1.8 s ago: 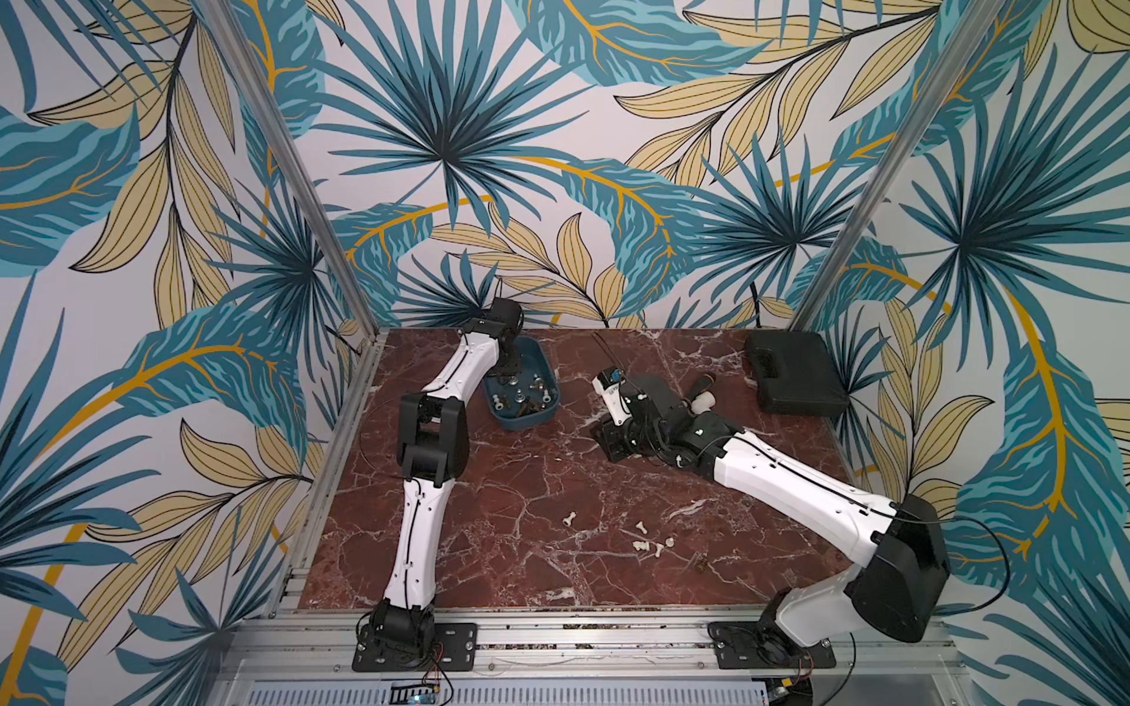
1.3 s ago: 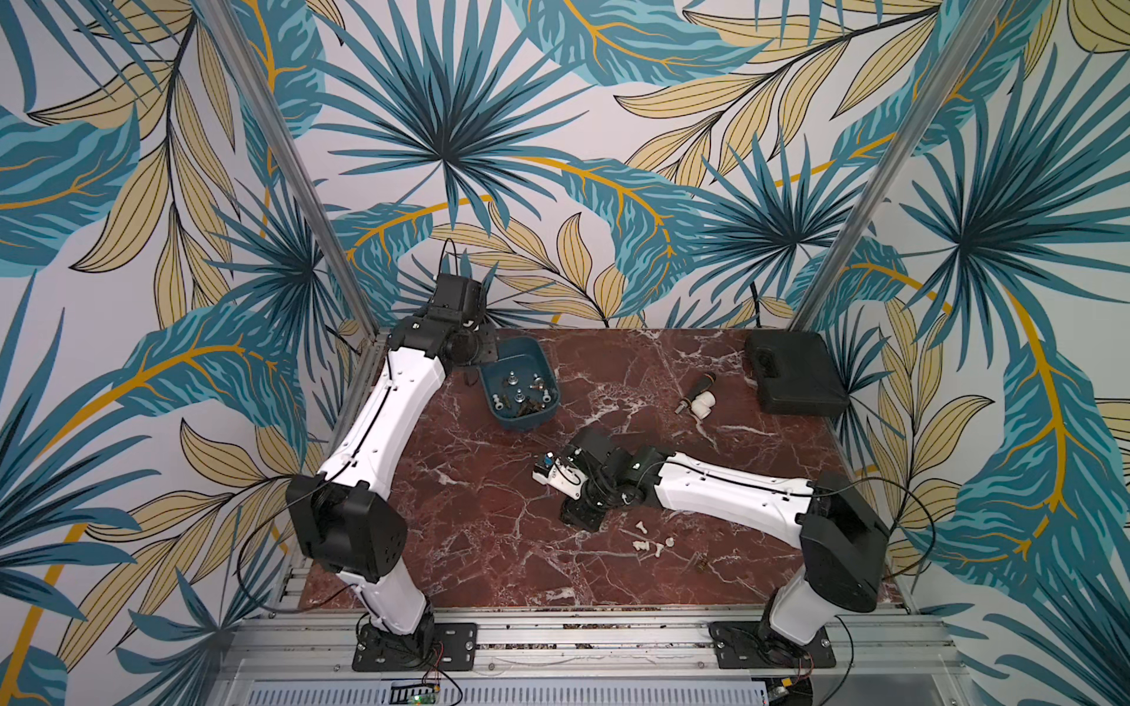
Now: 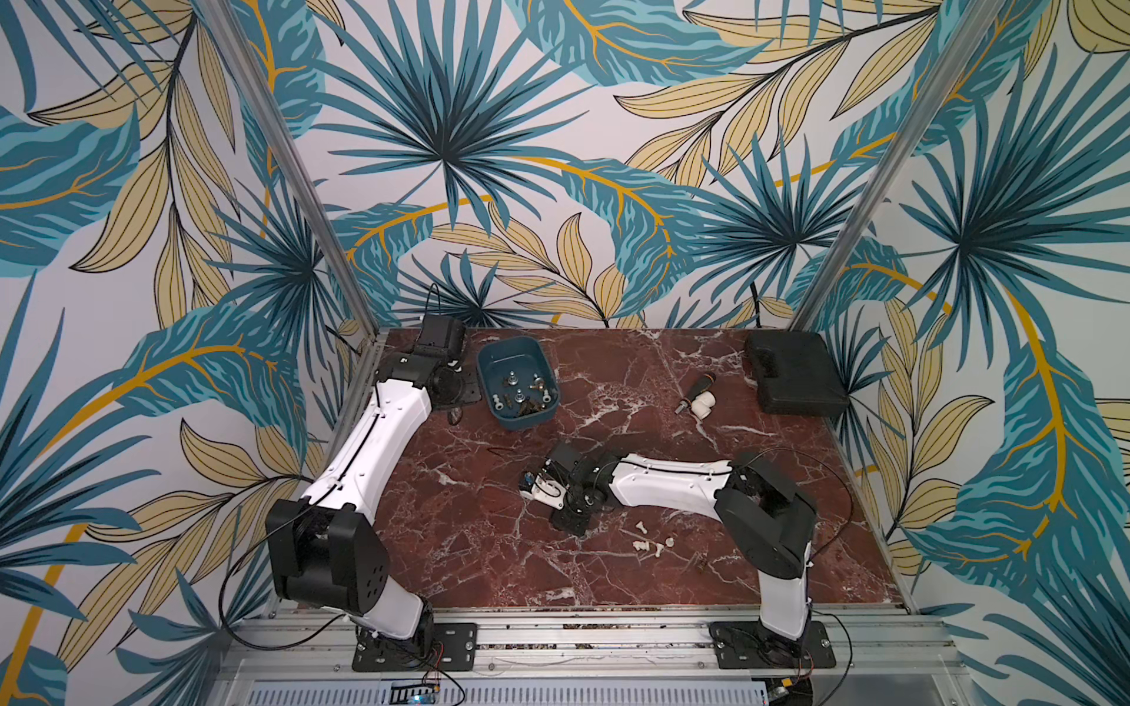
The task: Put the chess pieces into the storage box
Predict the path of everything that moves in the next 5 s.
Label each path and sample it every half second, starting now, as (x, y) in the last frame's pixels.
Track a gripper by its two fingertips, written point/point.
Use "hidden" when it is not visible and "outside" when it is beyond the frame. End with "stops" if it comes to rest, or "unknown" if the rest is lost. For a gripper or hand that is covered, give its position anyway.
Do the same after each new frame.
left gripper: (445, 404)/(459, 404) (445, 404)/(459, 404) (445, 404)/(459, 404) (445, 405)/(459, 405) (445, 407)/(459, 407) (445, 408)/(459, 408) (445, 414)/(459, 414) (448, 422)/(462, 422) (496, 446)/(511, 448) (555, 474)/(571, 479) (583, 472)/(598, 476)
right gripper: (565, 526)/(574, 515) (571, 529)/(575, 522) (588, 532)/(587, 525) (604, 537)/(601, 529) (606, 537)/(603, 530) (601, 532)/(597, 525) (551, 424)/(548, 417) (533, 405)/(530, 396) (593, 448)/(590, 435) (668, 500)/(669, 486) (681, 537)/(683, 523)

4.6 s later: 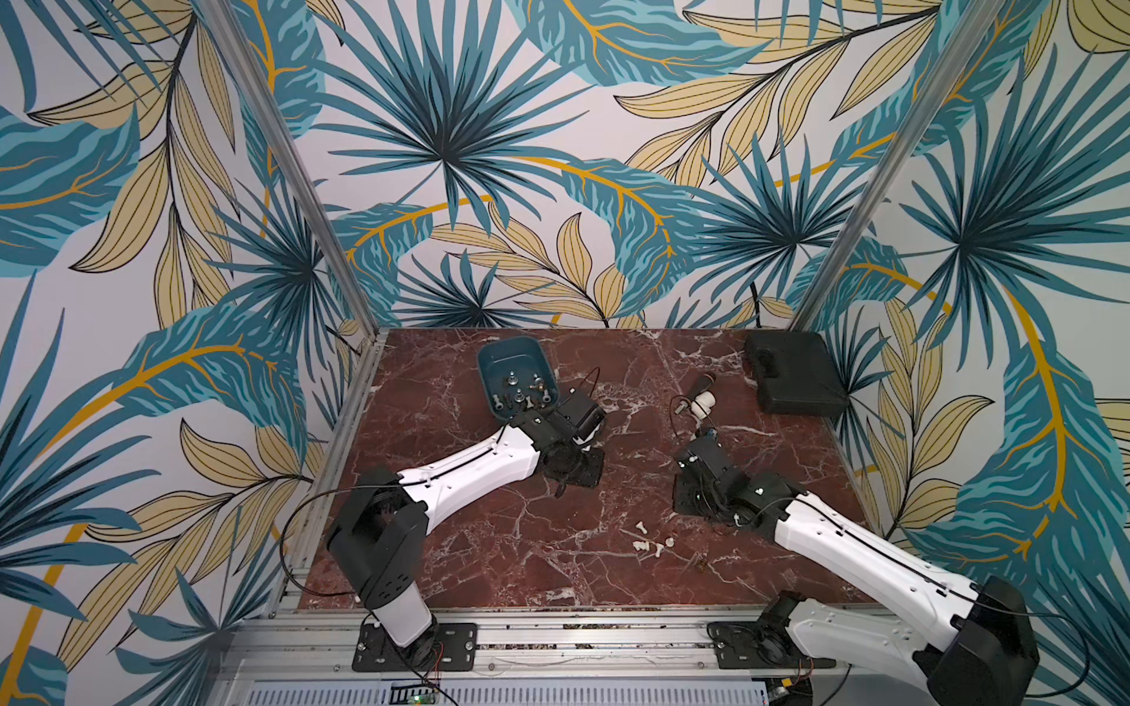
white chess piece: (669, 542) (669, 542) hidden hidden hidden hidden hidden hidden hidden hidden (519, 397)
left gripper: (567, 480)/(583, 485) (581, 472)/(597, 475) (571, 469)/(587, 472) (559, 459)/(575, 462) (509, 457)/(524, 459) (466, 455)/(480, 455) (463, 450)/(477, 450) (464, 450)/(478, 450) (487, 461)/(501, 462) (544, 488)/(558, 492) (601, 515)/(615, 522)
right gripper: (683, 510)/(685, 496) (679, 539)/(680, 524) (669, 547)/(669, 534) (667, 531)/(667, 524) (609, 465)/(607, 458) (545, 409)/(542, 402) (523, 405)/(518, 397) (518, 403)/(512, 391) (552, 411)/(547, 398) (635, 436)/(635, 423) (718, 461)/(722, 447)

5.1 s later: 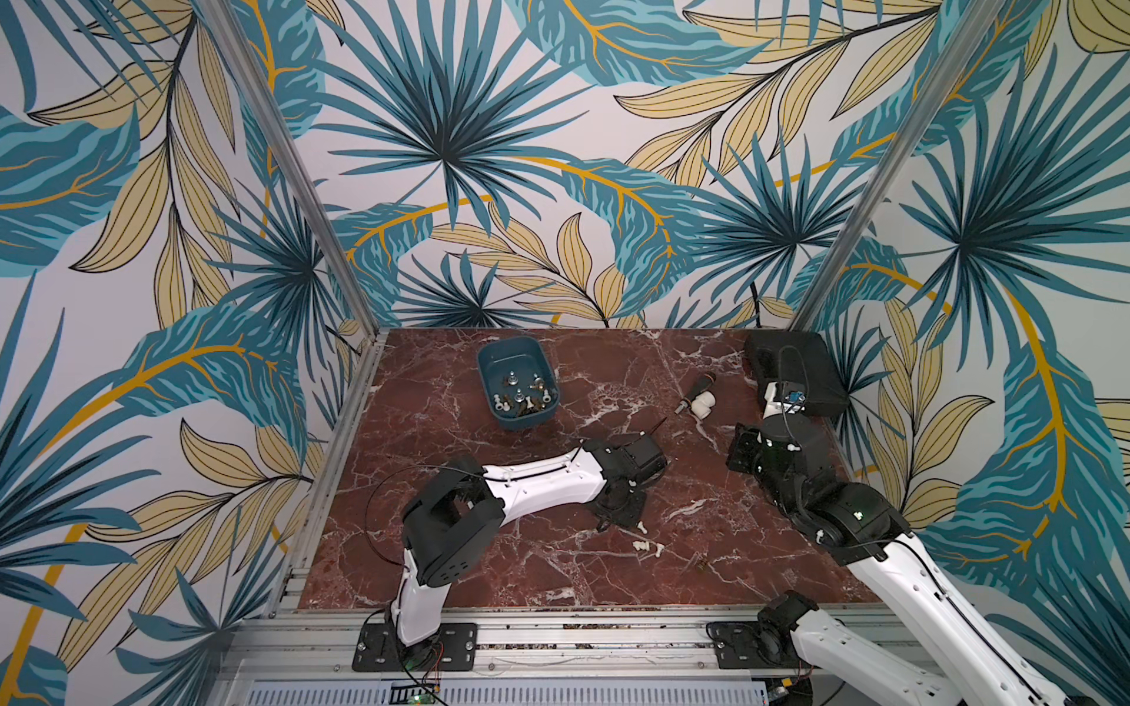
white chess piece: (641, 528) (641, 528) (641, 528) (641, 528) hidden hidden hidden (500, 372) (500, 372) hidden hidden
left gripper: (613, 521)/(627, 528) (622, 522)/(637, 528) (632, 523)/(644, 528) (639, 526)/(646, 528) (630, 509)/(637, 511) (571, 429)/(578, 430) (504, 372)/(512, 372) (500, 368)/(514, 368) (503, 383)/(517, 383) (506, 409)/(520, 411) (504, 409)/(518, 411)
right gripper: (734, 466)/(740, 452) (732, 470)/(737, 456) (729, 473)/(734, 459) (727, 474)/(730, 460) (724, 472)/(727, 458) (711, 467)/(714, 453) (693, 457)/(693, 443) (685, 468)/(685, 454) (665, 516)/(665, 501) (641, 549)/(639, 535) (640, 549)/(638, 539)

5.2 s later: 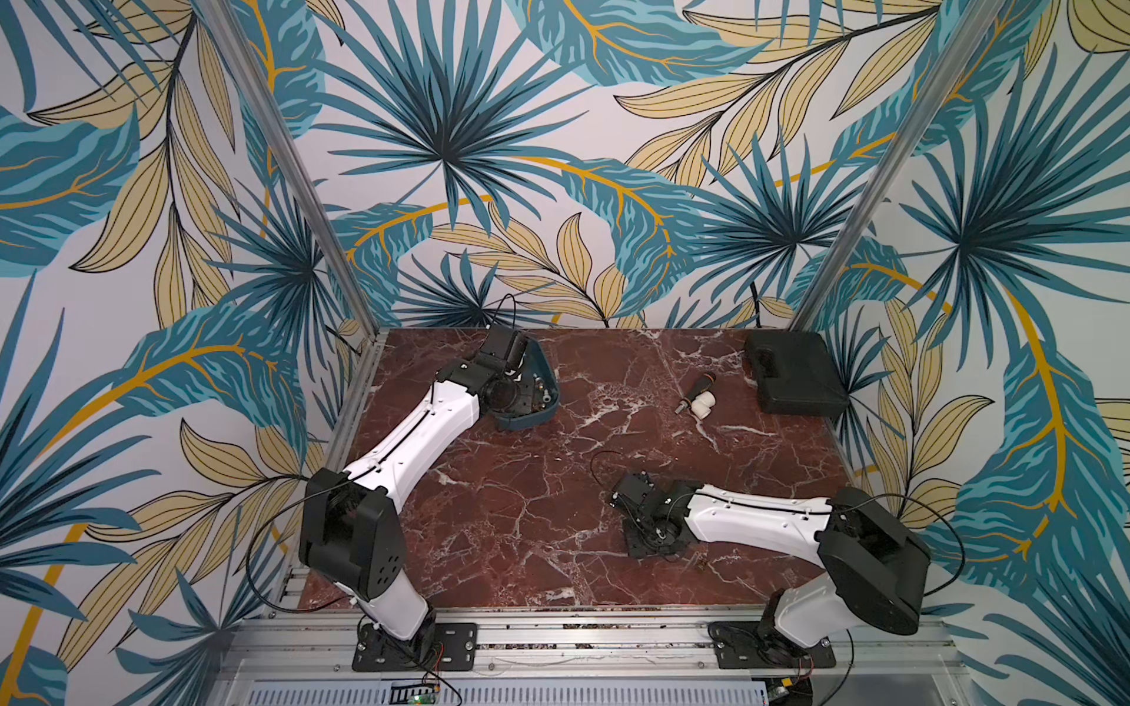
left gripper: (503, 409)/(517, 411) (496, 406)/(510, 408) (445, 411)/(459, 411) (440, 414)/(454, 414) (475, 425)/(489, 427) (553, 466)/(567, 470) (625, 526)/(639, 534) (650, 547)/(664, 552) (655, 549)/(664, 552) (656, 546)/(664, 550) (648, 521)/(655, 524)
right gripper: (639, 549)/(637, 540) (614, 519)/(613, 510) (565, 445)/(561, 436) (542, 393)/(537, 382) (576, 396)/(572, 383) (672, 415)/(673, 401) (749, 474)/(754, 460) (763, 492)/(768, 478) stops

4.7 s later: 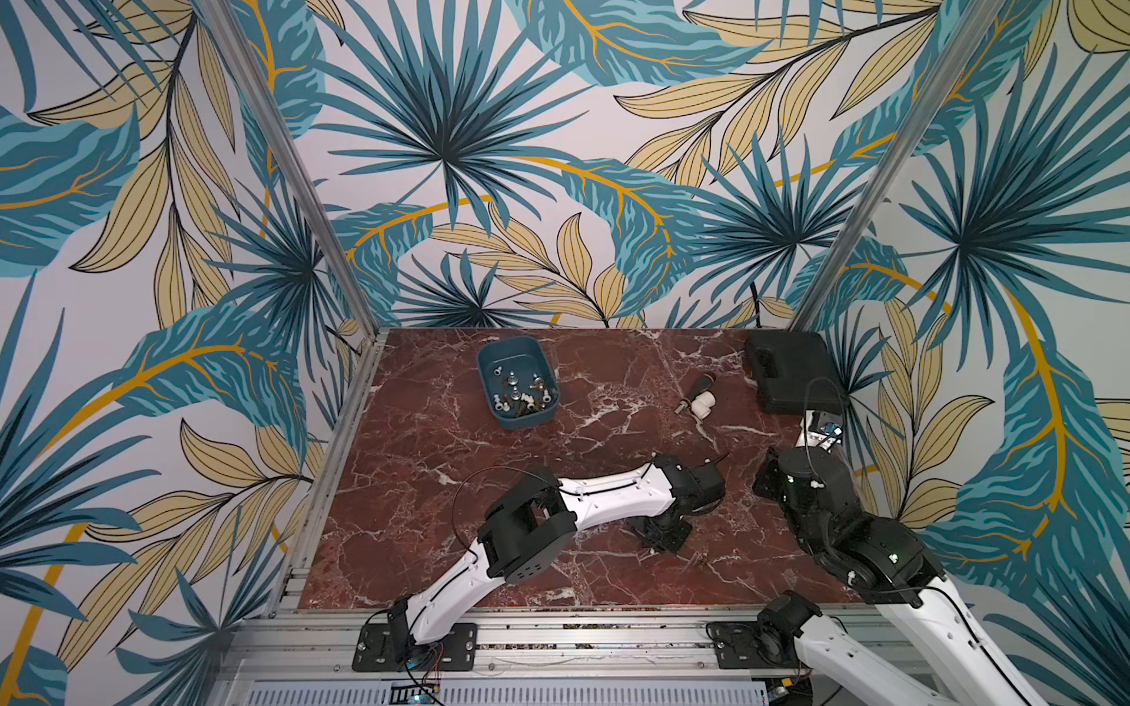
left gripper: (657, 545)/(664, 549) (643, 505)/(650, 508) (536, 391)/(543, 391) (498, 369)/(509, 369) (497, 372)/(512, 372) (502, 381)/(516, 381) (503, 383)/(517, 383) (495, 382)/(509, 382) (459, 395)/(473, 395) (439, 419)/(453, 419) (438, 426)/(452, 426)
right gripper: (761, 492)/(766, 478) (752, 487)/(757, 473) (728, 475)/(733, 461) (716, 477)/(721, 463) (709, 514)/(713, 500) (699, 563)/(705, 550) (697, 565)/(703, 556) (690, 558)/(694, 550) (625, 457)/(624, 450) (548, 404)/(545, 396) (536, 391)/(531, 380)

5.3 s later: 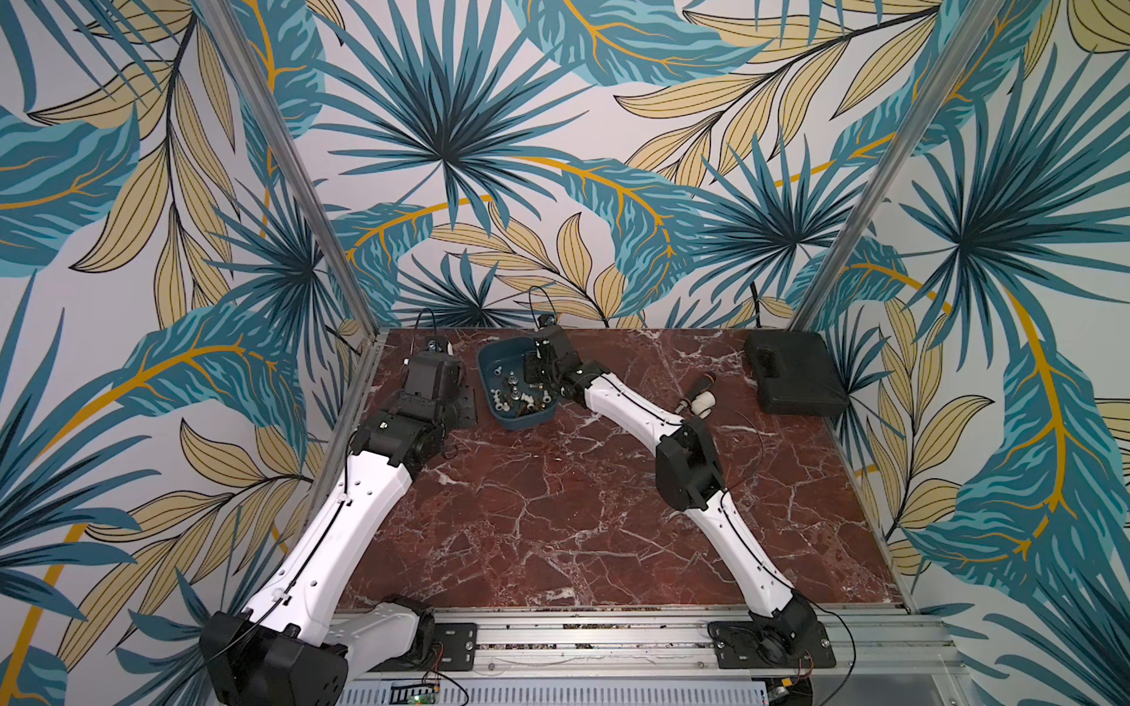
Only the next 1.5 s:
right gripper: (539, 387)/(531, 374) (666, 437)/(669, 425) (727, 459)/(736, 449) (724, 448)/(736, 443)

